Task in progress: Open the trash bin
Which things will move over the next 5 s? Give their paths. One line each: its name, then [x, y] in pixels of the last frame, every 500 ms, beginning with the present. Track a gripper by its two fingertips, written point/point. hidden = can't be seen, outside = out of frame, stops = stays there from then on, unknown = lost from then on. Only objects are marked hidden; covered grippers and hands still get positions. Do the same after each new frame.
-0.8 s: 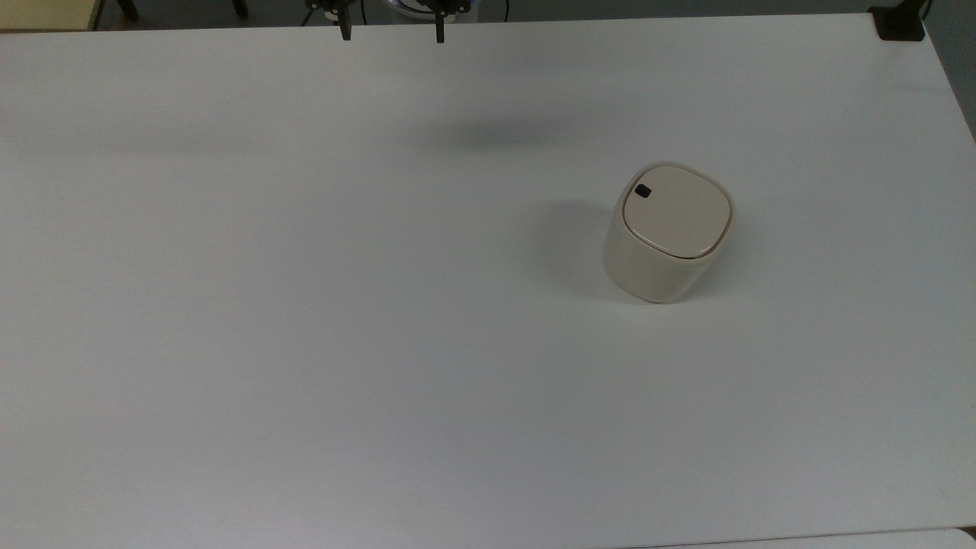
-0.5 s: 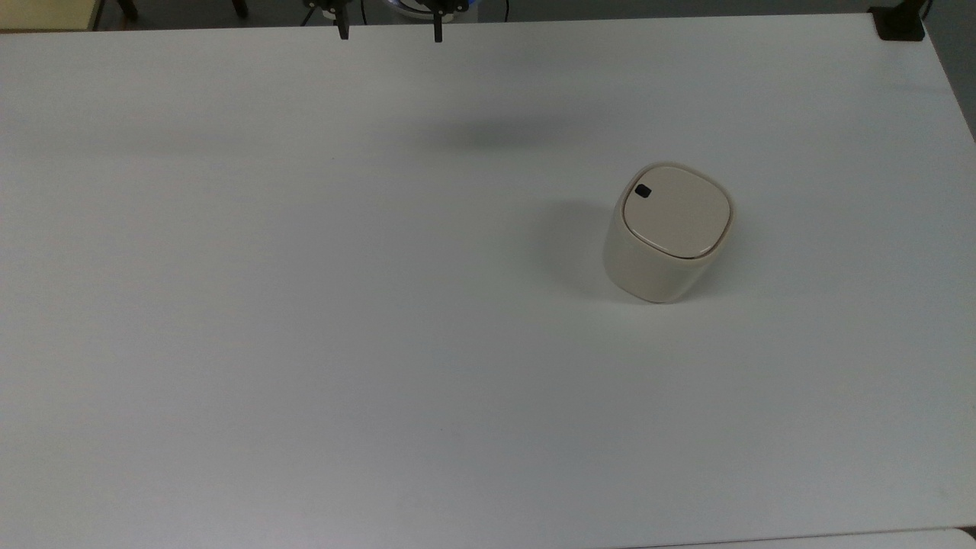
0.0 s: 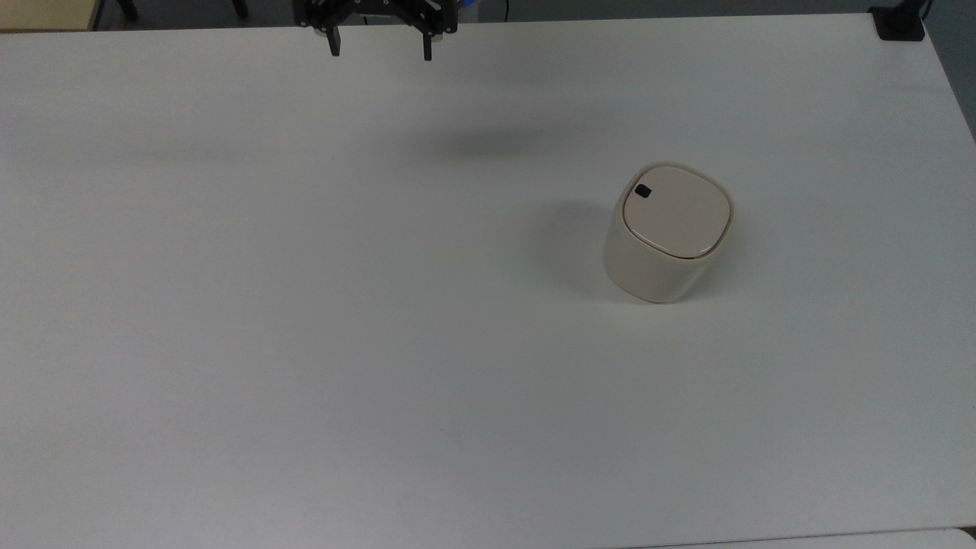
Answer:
gripper: [340, 49]/[424, 54] [328, 51]/[413, 57] [325, 48]/[411, 54] [300, 48]/[383, 54] [334, 62]/[368, 61] [425, 89]/[427, 88] [558, 100]/[560, 99] [612, 168]/[614, 166] [632, 186]/[633, 184] [648, 198]/[650, 196] [648, 190]/[651, 188]

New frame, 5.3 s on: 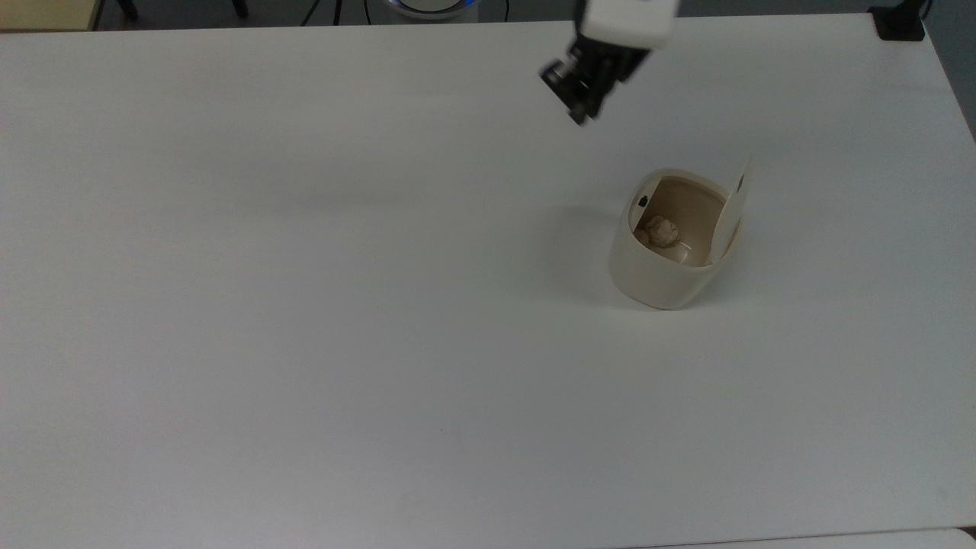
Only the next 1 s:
gripper: [582, 122]/[592, 117] [432, 32]/[505, 24] [385, 33]/[471, 36]

